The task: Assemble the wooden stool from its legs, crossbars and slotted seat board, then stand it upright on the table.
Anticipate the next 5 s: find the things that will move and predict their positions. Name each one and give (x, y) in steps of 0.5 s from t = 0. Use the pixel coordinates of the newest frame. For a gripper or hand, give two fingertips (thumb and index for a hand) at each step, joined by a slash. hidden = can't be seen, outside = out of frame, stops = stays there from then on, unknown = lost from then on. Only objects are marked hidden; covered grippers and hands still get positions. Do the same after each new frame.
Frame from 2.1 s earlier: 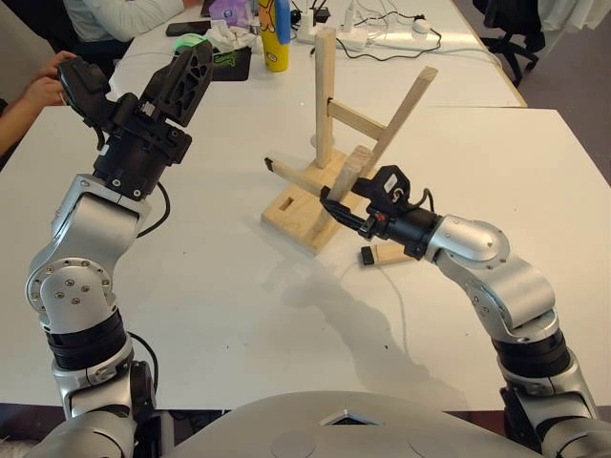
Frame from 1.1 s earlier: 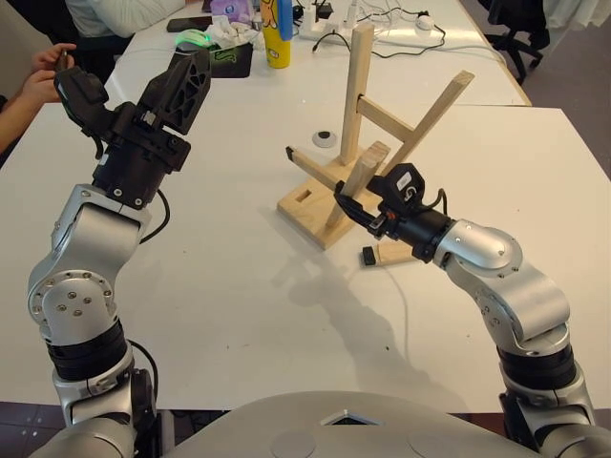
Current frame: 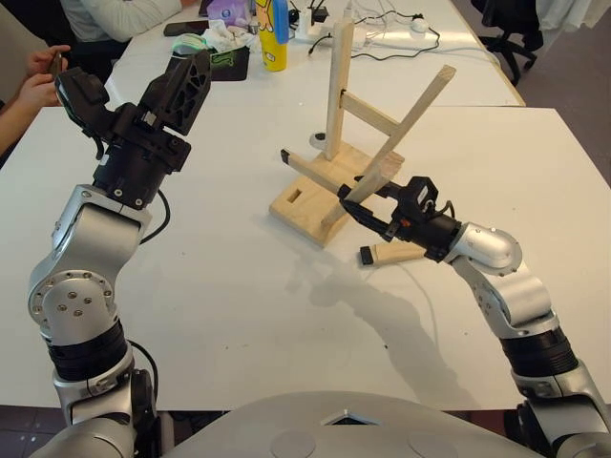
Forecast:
slotted wooden seat board: (323, 193) (313, 206) (316, 233) (316, 233) (315, 232) (316, 229) stops
wooden leg with black tip: (424, 245) (424, 245) (424, 245) (424, 245) (424, 245) (424, 245) (424, 245) (424, 245) (424, 245) (426, 236) (439, 193)
wooden leg: (363, 190) (390, 205) (394, 218) (379, 215) (370, 214) (373, 216) (377, 213) stops
wooden leg: (338, 90) (282, 104) (264, 139) (264, 139) (264, 139) (271, 134) (279, 128) stops
wooden leg: (407, 124) (369, 113) (349, 135) (349, 135) (350, 135) (357, 133) (365, 131) stops
wooden crossbar with black ends: (315, 173) (326, 210) (327, 235) (316, 236) (310, 237) (312, 233) (314, 227) stops
wooden crossbar: (369, 114) (325, 118) (306, 147) (306, 147) (307, 146) (314, 143) (321, 140) stops
left gripper: (193, 52)/(207, 49) (190, 51)/(204, 47) (193, 52)/(207, 49) (192, 54)/(207, 50) (191, 56)/(206, 52) (191, 61)/(205, 57) (187, 61)/(202, 57) (184, 60)/(199, 56) stops
right gripper: (340, 200)/(356, 177) (370, 226)/(370, 198) (376, 241)/(368, 213) (363, 240)/(356, 211) (354, 240)/(348, 212) (355, 241)/(351, 212) (358, 258)/(361, 226) (380, 267)/(382, 232) (411, 265)/(407, 228) (439, 254)/(430, 216) (450, 210)/(449, 176)
hand on the right: (52, 75)/(61, 82) (52, 70)/(63, 76) (46, 72)/(63, 75) (43, 72)/(60, 74) (38, 72)/(57, 75) (32, 74)/(52, 76) (39, 75)/(58, 75) (46, 74)/(62, 76) stops
hand on the left: (52, 60)/(70, 48) (61, 59)/(80, 50) (59, 61)/(75, 52) (59, 62)/(73, 56) (58, 64)/(71, 60) (54, 63)/(65, 59) (51, 58)/(66, 52) (48, 56)/(65, 50) (45, 58)/(59, 53) (43, 59)/(55, 55) outside

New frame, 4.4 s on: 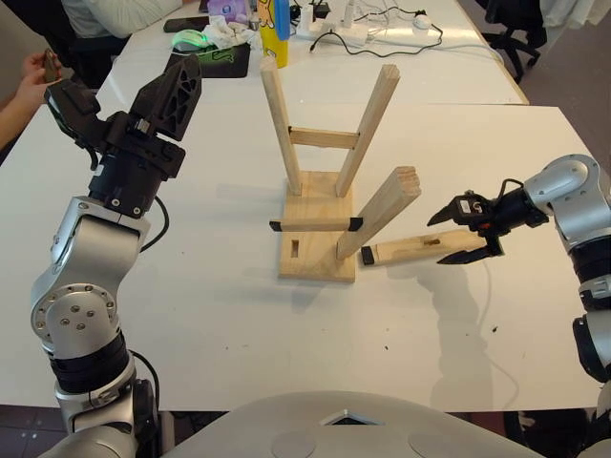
wooden leg with black tip: (424, 245) (437, 202) (449, 158) (462, 114) (330, 34) (283, 35) (275, 78) (269, 97) (278, 109) (278, 120) (281, 126)
smartphone: (51, 68) (51, 69) (52, 70) (52, 72) (67, 87) hidden (74, 86) (73, 86) hidden hidden hidden
left gripper: (182, 58)/(196, 54) (182, 57)/(195, 53) (181, 56)/(194, 52) (180, 55)/(194, 52) (196, 46)/(233, 45) (198, 17)/(247, 31) (226, 32)/(262, 64) (246, 68)/(268, 94) (226, 44)/(244, 59) (254, 34)/(271, 44) (275, 32)/(291, 41)
right gripper: (436, 262)/(427, 224) (448, 219)/(445, 184) (459, 175)/(464, 143) (471, 132)/(482, 103) outside (291, 8)/(322, 44) (272, 35)/(306, 61) (258, 69)/(294, 83) (264, 98)/(299, 103) (262, 124)/(295, 123) (265, 130)/(297, 129)
hand on the right: (45, 71)/(57, 82) (45, 74)/(56, 85) (44, 78)/(55, 87) (44, 82)/(53, 90) (55, 90)/(62, 94) outside (54, 91)/(59, 100) (54, 91)/(59, 100) outside outside outside

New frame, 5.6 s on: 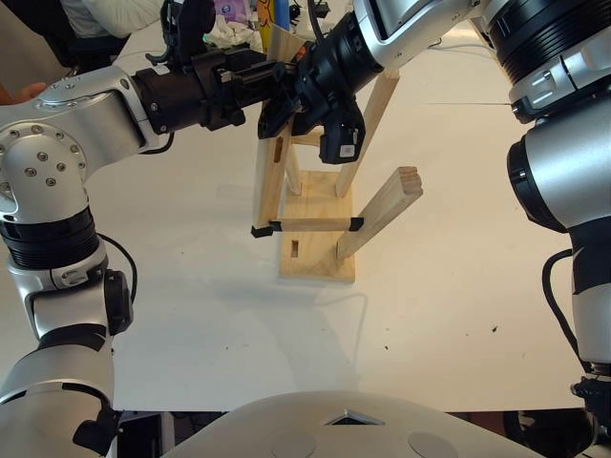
slotted wooden seat board: (317, 225) (319, 227) (319, 227) (319, 227) (319, 227) (319, 227) (319, 227) (314, 220) (309, 213) (309, 209) (311, 207)
wooden leg with black tip: (275, 132) (275, 135) (243, 112) (212, 89) (191, 113) (187, 171) (200, 204) (206, 203) (207, 191) (213, 186) (221, 189)
wooden leg: (379, 212) (386, 213) (386, 213) (386, 213) (386, 213) (386, 213) (386, 213) (376, 205) (361, 195) (362, 187) (367, 184)
wooden leg: (282, 126) (276, 129) (276, 129) (276, 129) (276, 129) (276, 129) (276, 129) (272, 123) (269, 116) stops
wooden leg: (368, 130) (363, 131) (363, 131) (363, 131) (363, 131) (363, 131) (363, 131) (358, 125) (353, 120) (351, 115) (350, 113)
wooden crossbar with black ends: (316, 225) (321, 227) (321, 227) (321, 227) (321, 227) (321, 227) (321, 227) (313, 218) (302, 210) (304, 203) (308, 201)
wooden crossbar: (324, 138) (320, 139) (320, 139) (320, 139) (320, 139) (320, 139) (320, 139) (315, 134) (311, 128) (309, 123) (309, 121)
smartphone: (70, 76) (67, 82) hidden hidden hidden (63, 82) (53, 78) (57, 80) (55, 79) (52, 78) (51, 74)
left gripper: (277, 59)/(298, 71) (282, 60)/(302, 73) (237, 34)/(254, 41) (192, 9)/(207, 10) (156, 47)/(170, 44) (142, 126)/(150, 118) (155, 168)/(160, 158) (162, 169)/(167, 159) (162, 160)/(168, 148) (169, 156)/(175, 144) (178, 158)/(184, 147)
right gripper: (259, 137)/(291, 135) (260, 139)/(292, 136) (265, 94)/(298, 107) (269, 48)/(304, 77) (314, 76)/(337, 104) (369, 184)/(377, 189) (363, 279)/(365, 275) (337, 277)/(339, 273) (320, 269)/(322, 265) (322, 257)/(324, 254) (344, 249)/(346, 246)
hand on the right: (46, 85)/(52, 95) (46, 84)/(57, 100) outside outside outside (44, 85)/(66, 99) (45, 78)/(70, 99) (45, 84)/(66, 98) (37, 84)/(60, 96) (32, 81)/(56, 94) (32, 77)/(55, 90)
hand on the left: outside outside outside outside outside (55, 73)/(76, 73) (46, 65)/(62, 63) (50, 68)/(69, 67) outside outside outside

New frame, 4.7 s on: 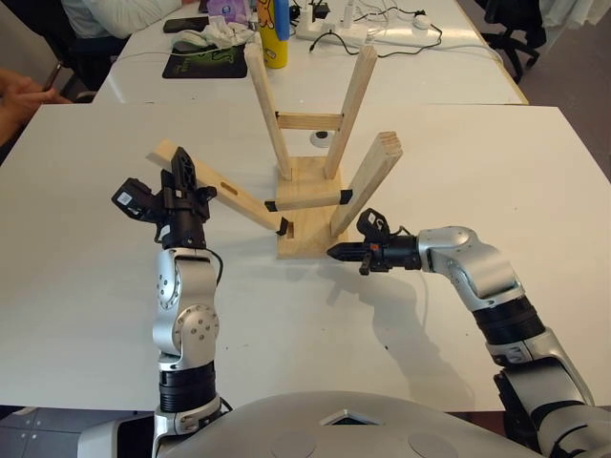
wooden leg with black tip: (218, 188) (222, 190) (220, 189) (220, 186) (226, 182) (233, 178) (239, 173) (246, 169) stops
wooden leg: (367, 184) (367, 184) (360, 186) (348, 189) (344, 193) (349, 196) (356, 199) (361, 202) stops
wooden leg: (268, 112) (268, 112) (267, 111) (268, 110) (268, 108) (275, 106) (287, 102) (298, 98) stops
wooden leg: (350, 113) (350, 113) (350, 113) (350, 116) (350, 118) (356, 121) (367, 123) (376, 125) stops
wooden crossbar with black ends: (308, 201) (308, 201) (303, 201) (292, 200) (288, 199) (292, 198) (297, 196) stops
wooden crossbar: (309, 121) (309, 121) (308, 121) (309, 122) (309, 122) (315, 122) (326, 121) (335, 121) stops
left gripper: (175, 157)/(180, 146) (181, 159)/(186, 148) (179, 158)/(184, 147) (177, 155)/(192, 143) (185, 152)/(208, 141) (196, 147)/(222, 138) (207, 142)/(233, 133) (216, 136)/(243, 129) stops
right gripper: (327, 253)/(328, 250) (355, 246)/(357, 243) (350, 248)/(352, 246) (330, 251)/(332, 247) (326, 247)/(328, 244) (338, 216)/(340, 213) (356, 167)/(358, 163) (380, 128)/(384, 123) (405, 123)/(408, 113) (405, 152)/(407, 136) (380, 189)/(384, 165)
hand on the right: (32, 81)/(55, 93) (32, 74)/(55, 88) (32, 72)/(56, 86) (36, 73)/(59, 87) (37, 76)/(57, 88) (38, 77)/(58, 89) (42, 77)/(61, 89) (42, 75)/(61, 87) (41, 76)/(60, 88) (43, 81)/(60, 91) (46, 85)/(60, 91)
hand on the left: outside outside outside outside (59, 76)/(83, 81) (57, 74)/(80, 74) (54, 70)/(75, 63) stops

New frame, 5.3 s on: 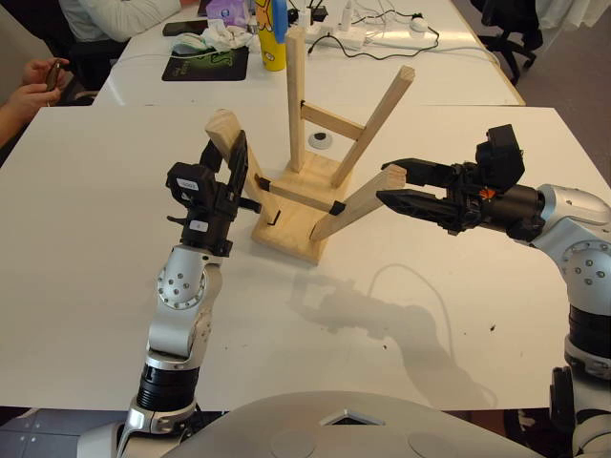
slotted wooden seat board: (303, 207) (303, 208) (303, 208) (303, 209) (303, 209) (300, 207) (295, 206) (289, 205) (283, 204) stops
wooden leg with black tip: (244, 168) (245, 169) (246, 171) (248, 171) (253, 169) (251, 168) (244, 172) (233, 177) (222, 171) (221, 166) (221, 166)
wooden leg: (359, 203) (358, 204) (357, 205) (355, 204) (351, 200) (344, 194) (337, 192) (327, 193) (314, 189) (320, 186) (320, 186)
wooden leg: (297, 98) (299, 101) (300, 104) (301, 106) (298, 107) (291, 107) (280, 109) (269, 108) (263, 108) (263, 98) (262, 98)
wooden leg: (373, 126) (373, 129) (373, 131) (373, 133) (370, 132) (364, 129) (355, 126) (345, 123) (338, 124) (344, 113) (343, 113)
wooden crossbar with black ends: (301, 196) (301, 196) (302, 196) (302, 195) (300, 193) (296, 190) (289, 192) (279, 194) (268, 189) stops
wooden crossbar: (333, 121) (334, 124) (335, 126) (336, 128) (333, 127) (326, 125) (317, 124) (306, 123) (299, 123) (301, 114) (300, 114)
smartphone: (52, 77) (64, 84) (76, 92) (86, 98) (89, 99) (85, 95) (77, 93) (71, 97) (72, 98) (74, 82) (70, 80)
left gripper: (214, 136)/(243, 130) (216, 138)/(244, 132) (218, 141)/(246, 135) (221, 141)/(249, 136) (229, 136)/(257, 134) (226, 134)/(256, 135) (215, 143)/(246, 143) (201, 151)/(232, 150) (191, 143)/(220, 143) (193, 145)/(230, 151) (166, 88)/(200, 93)
right gripper: (376, 194)/(381, 167) (375, 196)/(381, 168) (373, 198)/(380, 169) (371, 198)/(378, 169) (364, 193)/(370, 163) (353, 185)/(361, 155) (341, 184)/(349, 152) (326, 186)/(335, 154) (309, 177)/(322, 146) (311, 205)/(328, 174) (336, 186)/(353, 159)
hand on the right: (46, 86)/(59, 92) (47, 86)/(56, 93) (47, 86)/(54, 94) (47, 87)/(51, 96) (43, 90)/(47, 96) (49, 98)/(49, 92) (63, 107)/(65, 90) (40, 114)/(33, 86) (19, 103)/(11, 88) (42, 97)/(40, 69) (58, 98)/(63, 80)
hand on the left: (48, 69)/(70, 61) (58, 76)/(75, 77) (68, 82)/(80, 94) (77, 88)/(84, 107) (79, 89)/(87, 108) (77, 87)/(86, 107) (70, 87)/(82, 106) (60, 90)/(74, 110) (61, 91)/(76, 109) (67, 73)/(76, 93) (63, 72)/(76, 94)

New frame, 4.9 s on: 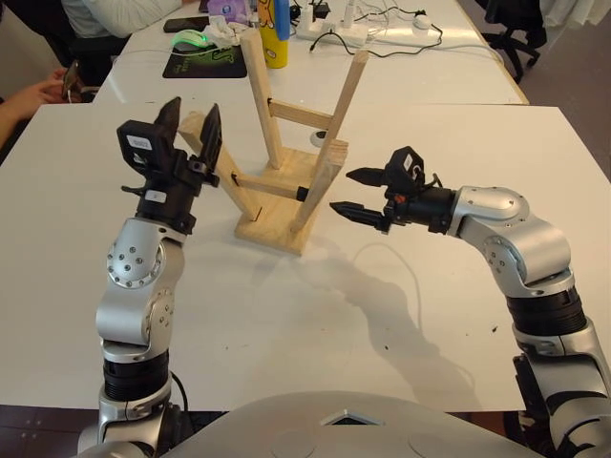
left gripper: (179, 96)/(216, 103) (114, 53)/(139, 54) (122, 75)/(130, 73) (125, 81)/(132, 78) (127, 82)/(135, 79) (127, 83)/(135, 80) outside outside outside outside (112, 17)/(121, 14)
right gripper: (329, 204)/(346, 175) (364, 114)/(381, 96) (286, 0)/(294, 0) (313, 14)/(319, 13) (284, 73)/(287, 69) (276, 94)/(279, 90) (325, 55)/(330, 52) (374, 16)/(381, 15) (394, 7)/(401, 5) (394, 17)/(401, 14) (388, 21)/(393, 17)

